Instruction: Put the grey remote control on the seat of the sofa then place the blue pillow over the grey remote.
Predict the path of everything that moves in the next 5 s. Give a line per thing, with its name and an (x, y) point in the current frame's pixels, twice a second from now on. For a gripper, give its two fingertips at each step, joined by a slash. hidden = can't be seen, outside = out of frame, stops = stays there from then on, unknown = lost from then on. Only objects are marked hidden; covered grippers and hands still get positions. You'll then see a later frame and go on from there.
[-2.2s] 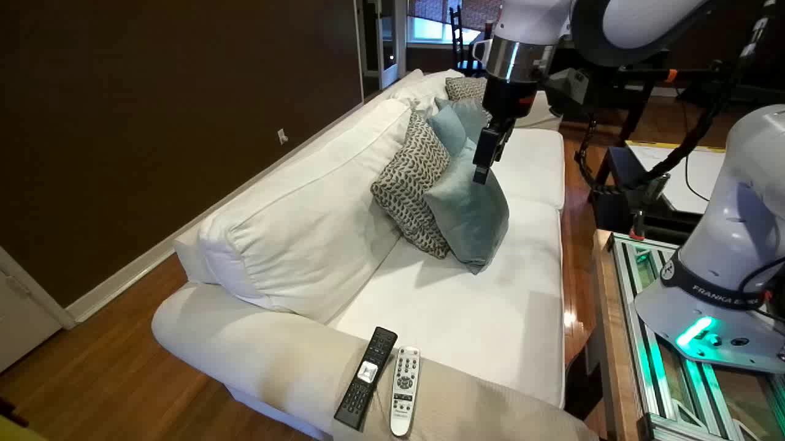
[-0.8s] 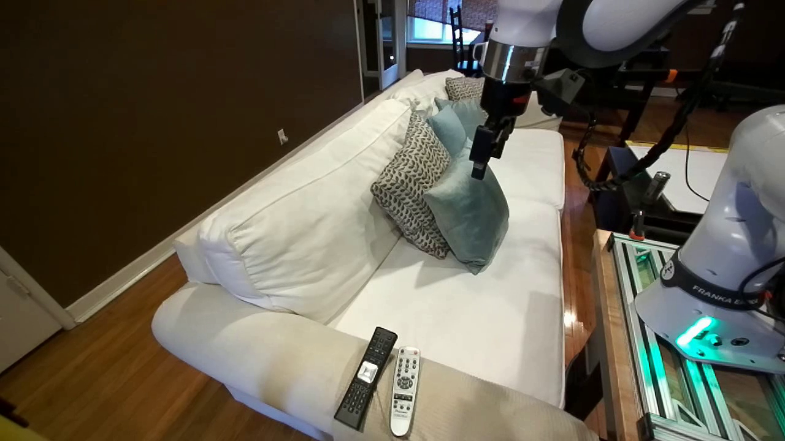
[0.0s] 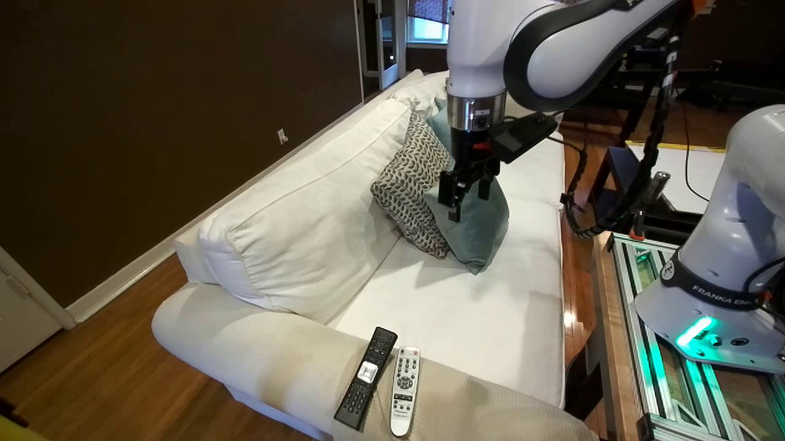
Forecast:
gripper: (482, 198)/(456, 219) (475, 236)/(448, 260) (474, 237)/(447, 262) (449, 292)/(417, 319) (432, 319)/(392, 338) (431, 326)/(391, 347) (438, 354)/(398, 376) (436, 367)/(398, 389) (429, 368)/(391, 388) (425, 370)/(388, 390) (415, 377)/(394, 388)

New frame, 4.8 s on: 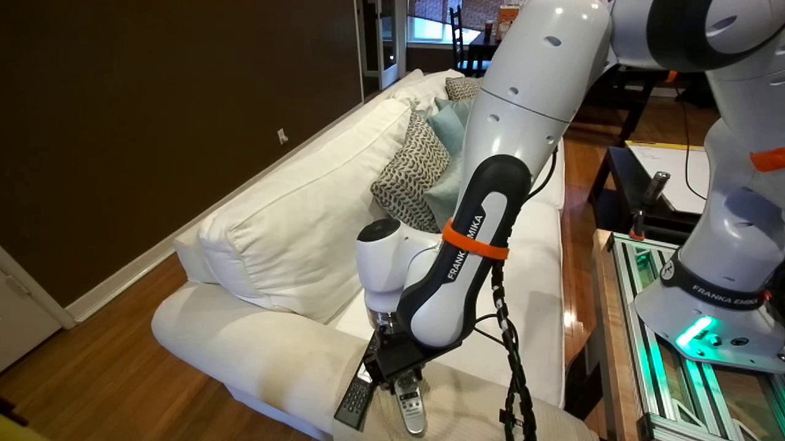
grey remote control: (407, 392) (416, 379) (433, 355) (455, 318) (460, 301) (454, 284) (442, 289) (430, 295) (418, 301) stops
gripper: (418, 376)/(393, 389) (416, 377)/(394, 388) (434, 356)/(413, 367) (460, 309)/(440, 317) (466, 293)/(446, 299) (462, 281)/(443, 284) (446, 278)/(428, 279) (430, 289)/(414, 288) (429, 301)/(413, 300) (429, 298)/(401, 295) (441, 272)/(412, 271)

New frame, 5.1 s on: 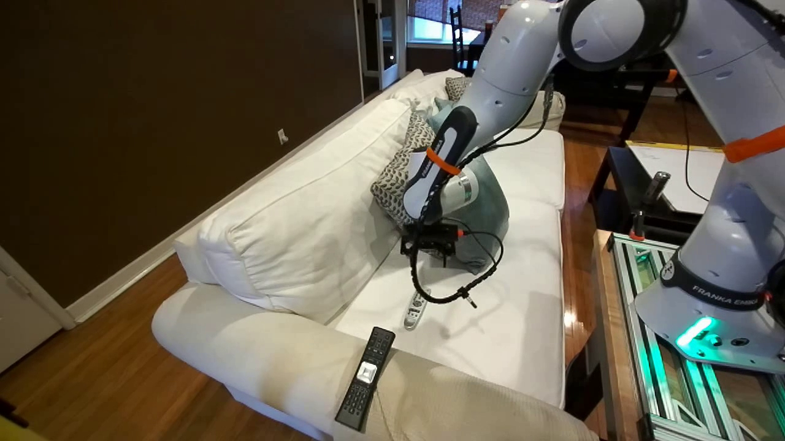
blue pillow: (470, 208) (470, 208) (470, 208) (470, 208) (470, 208) (471, 209) (472, 209) (471, 211) (468, 214) (463, 226) (456, 248)
gripper: (444, 266)/(414, 265) (454, 215)/(425, 220) (460, 200)/(431, 203) (454, 190)/(426, 192) (450, 189)/(422, 190) (443, 194)/(416, 194) (435, 204)/(418, 204) (426, 211)/(423, 211) (431, 213)/(429, 212) (444, 222)/(441, 222) (447, 244)/(444, 244)

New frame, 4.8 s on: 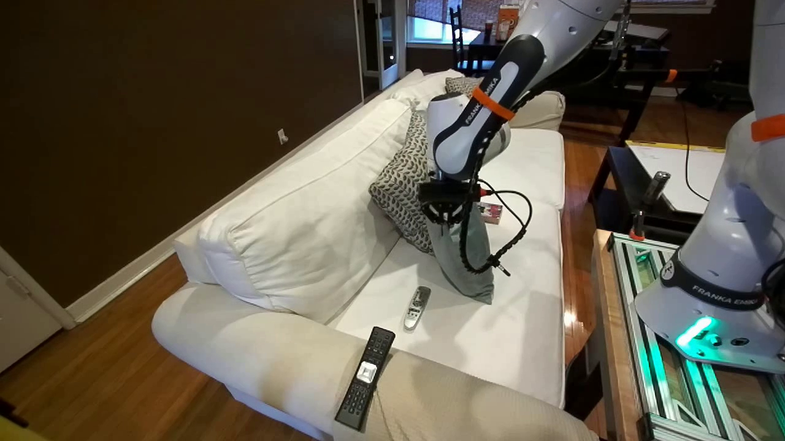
blue pillow: (459, 239) (451, 261) (446, 269) (430, 277) (420, 281) (409, 280) (404, 278) (402, 277) (395, 279) (384, 282) (384, 282)
gripper: (447, 234)/(445, 234) (443, 257)/(440, 257) (426, 259)/(423, 259) (400, 265)/(397, 265) (380, 265)/(377, 265) (364, 258)/(361, 258) (357, 250)/(354, 250) (361, 248)/(358, 249) (360, 238)/(343, 246) (374, 226)/(344, 239) (416, 225)/(386, 239)

